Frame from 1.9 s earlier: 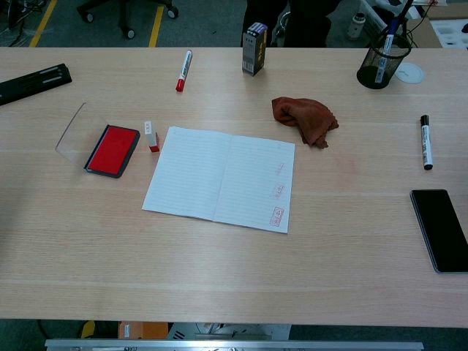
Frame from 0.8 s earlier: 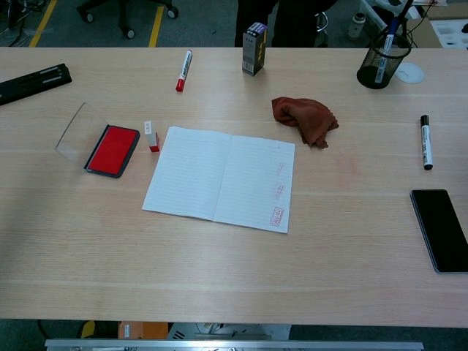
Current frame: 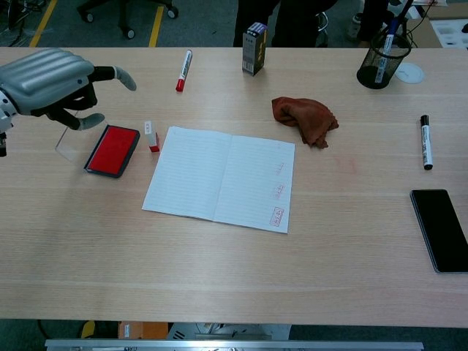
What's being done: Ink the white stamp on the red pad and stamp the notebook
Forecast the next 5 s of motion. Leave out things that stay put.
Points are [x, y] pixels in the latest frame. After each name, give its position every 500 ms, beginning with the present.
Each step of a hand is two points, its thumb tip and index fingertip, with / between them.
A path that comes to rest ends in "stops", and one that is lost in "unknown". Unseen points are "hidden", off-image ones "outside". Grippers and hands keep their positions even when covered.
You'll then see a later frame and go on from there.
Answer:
white stamp with red base: [152, 137] [152, 137] [152, 137] [152, 137] [149, 139] [145, 144] [144, 148] [146, 148] stops
grey robot hand: [102, 117]/[135, 88] [132, 126]/[164, 102] [142, 130]/[170, 110] [138, 135]/[162, 119] [132, 141]/[154, 128] [128, 148]/[148, 137] [134, 149]/[153, 138] [142, 145]/[160, 134] [140, 146]/[156, 136] [138, 149]/[153, 140] [141, 150]/[154, 142]

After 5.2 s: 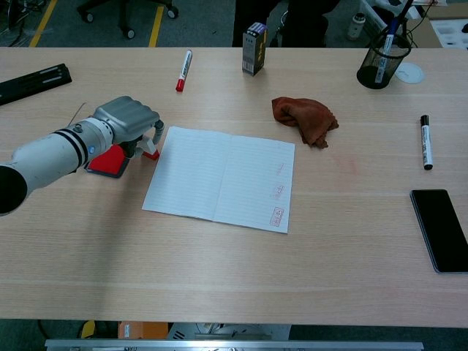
white stamp with red base: [148, 147] [149, 146] [149, 145] [150, 145] [150, 146] [149, 145] [138, 140] [115, 133] [117, 137] stops
grey robot hand: [142, 150]/[154, 143] [142, 148]/[155, 142] [142, 146]/[155, 140] [143, 144]/[155, 139] [144, 144]/[155, 141] [143, 142]/[153, 139] [132, 137]/[142, 134] [107, 131]/[118, 127] [110, 135]/[120, 132] stops

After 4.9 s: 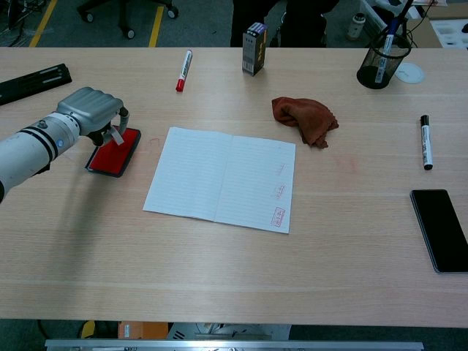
white stamp with red base: [117, 138] [123, 131] [148, 131] [182, 159] [182, 166] [170, 168] [166, 172] [166, 171] [164, 169] [165, 178] [164, 190]
grey robot hand: [110, 136]/[120, 133] [116, 129]/[127, 124] [140, 129]/[150, 125] [175, 157]/[186, 154] [175, 163]/[186, 160] [163, 166]/[174, 164] [159, 171]/[170, 168] [158, 170]/[169, 167] [156, 166]/[168, 164] [156, 175]/[168, 173] [156, 189]/[167, 186]

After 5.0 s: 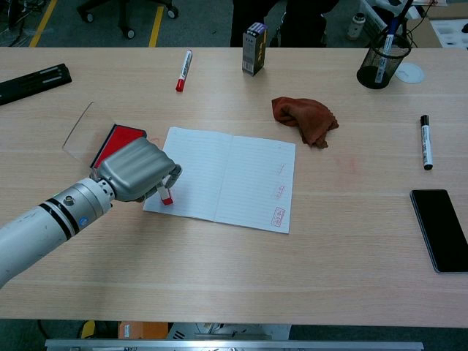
white stamp with red base: [164, 190] [165, 193] [165, 193] [165, 170] [166, 153] [171, 153] [172, 155] [173, 156] [167, 149] [139, 155] [118, 177]
grey robot hand: [156, 189]/[167, 186] [157, 194]/[169, 190] [157, 194]/[169, 191] [157, 168]/[169, 165] [158, 151]/[170, 148] [164, 151]/[175, 149] [165, 154]/[176, 151] [166, 155]/[177, 152] [160, 147]/[170, 145] [131, 154]/[142, 150] [108, 176]/[120, 172]

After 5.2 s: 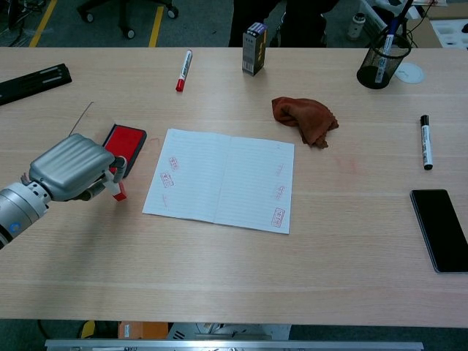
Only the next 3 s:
grey robot hand: [104, 186]/[116, 181] [103, 189]/[115, 184] [104, 190]/[115, 186] [103, 192]/[115, 185] [93, 186]/[113, 167] [35, 133]/[48, 106] outside

